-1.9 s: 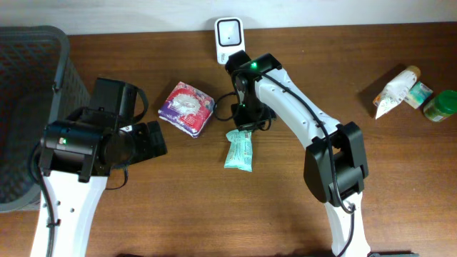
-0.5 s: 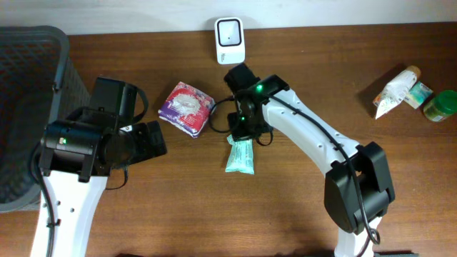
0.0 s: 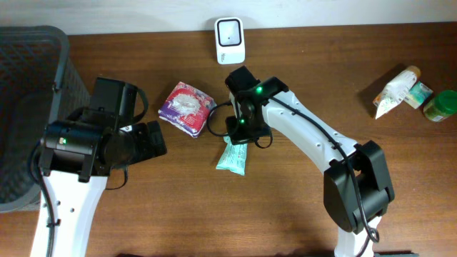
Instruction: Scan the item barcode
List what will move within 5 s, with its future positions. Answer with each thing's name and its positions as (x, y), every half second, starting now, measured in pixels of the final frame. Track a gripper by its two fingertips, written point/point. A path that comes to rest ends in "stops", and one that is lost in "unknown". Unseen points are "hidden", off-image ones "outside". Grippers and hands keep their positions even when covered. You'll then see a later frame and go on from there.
teal wipes packet: (233, 154) (233, 155) (233, 155) (236, 155) (242, 155) (249, 154) (248, 152) (247, 150) (236, 146) stops
robot's right gripper: (239, 142)/(239, 142) (233, 158)/(233, 158) (235, 142)/(235, 142) (214, 149)/(241, 142) (220, 156)/(236, 151) (238, 148)/(241, 147) (243, 155)/(248, 153) (230, 156)/(241, 158) (240, 138)/(265, 134) (210, 144)/(234, 137) (222, 149)/(241, 142)

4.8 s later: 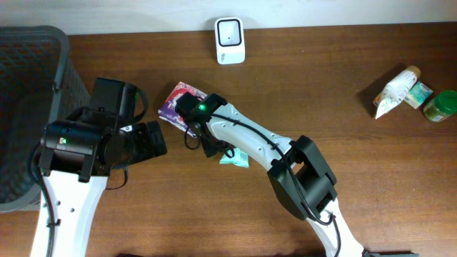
teal wipes packet: (236, 146) (236, 147) (243, 141) (242, 143) (237, 151) (243, 152) (247, 152) (247, 152) (247, 152) (240, 116) (234, 80)
robot's right gripper: (218, 150)/(238, 143) (212, 150)/(232, 144) (232, 150)/(247, 144) (243, 148)/(249, 145) (235, 149)/(242, 151) (239, 150)/(260, 139) (251, 146)/(273, 136) (239, 140)/(268, 127) (235, 154)/(259, 139) (237, 152)/(250, 143) (239, 139)/(239, 139)

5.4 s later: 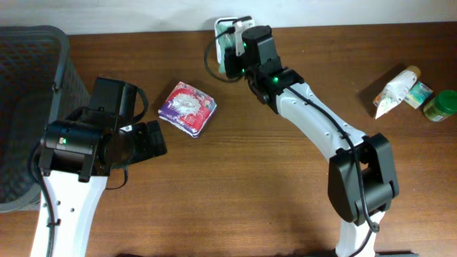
teal wipes packet: (228, 51) (228, 42) (295, 47) (361, 73) (389, 102) (406, 119) stops
red and purple packet: (187, 109) (187, 109) (187, 109) (187, 109) (187, 109) (187, 109) (187, 109) (192, 111) (203, 117) (210, 120) (210, 120)
robot's right gripper: (228, 46)/(228, 46) (229, 28)/(229, 28) (273, 28)/(274, 28) (405, 84)/(414, 90) (320, 58)/(339, 74) (205, 117)/(235, 113) (193, 109)/(223, 110) (191, 109)/(218, 115) (205, 121)/(213, 122) (226, 112)/(256, 111) (236, 105)/(266, 106)

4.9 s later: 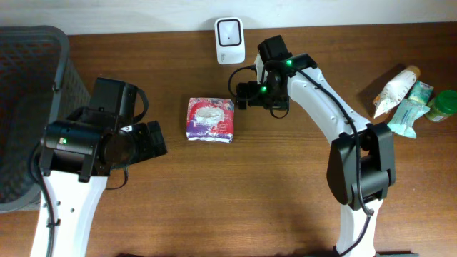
red and purple packet: (210, 120) (222, 120) (280, 118) (267, 126) (251, 132) (247, 134) (240, 126) (239, 128) (236, 116) (233, 103) (236, 100)
robot's right gripper: (236, 105)/(266, 105) (223, 120)/(234, 122) (290, 112)/(290, 112) (265, 122)/(280, 118) (284, 86)/(319, 86) (254, 128)/(268, 130) (247, 107)/(253, 107) (251, 111)/(277, 117) (248, 119)/(252, 120) (230, 92)/(230, 92) (240, 75)/(240, 75)

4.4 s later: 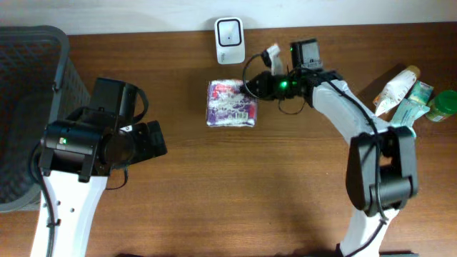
red and purple packet: (232, 104) (235, 100) (239, 97) (241, 95) (241, 96) (248, 101) (287, 129) (245, 131) (242, 129) (228, 119) (218, 110)
robot's right gripper: (242, 90)/(242, 90) (230, 80)/(230, 80) (256, 78)/(256, 78) (253, 80)/(253, 81) (253, 81)/(253, 81) (252, 81)/(252, 81) (292, 112)/(295, 111) (246, 100)/(279, 100) (261, 115)/(281, 117) (248, 132)/(262, 135) (229, 113)/(229, 113)

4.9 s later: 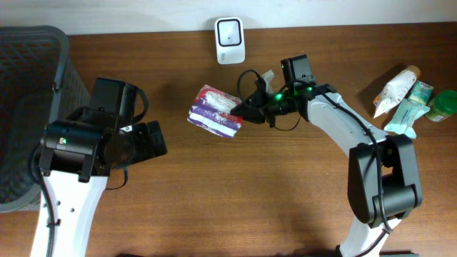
red and purple packet: (216, 111) (223, 107) (230, 102) (233, 70) (235, 25) (334, 46) (365, 66) (366, 69) stops
robot's right gripper: (232, 114)/(232, 114) (226, 104)/(226, 104) (254, 112)/(277, 123) (243, 58)/(243, 58) (247, 21)/(247, 21) (357, 43)/(357, 43) (399, 45)/(428, 76) (355, 157)/(391, 181) (339, 152)/(381, 163) (341, 168)/(376, 178) (329, 154)/(366, 155)

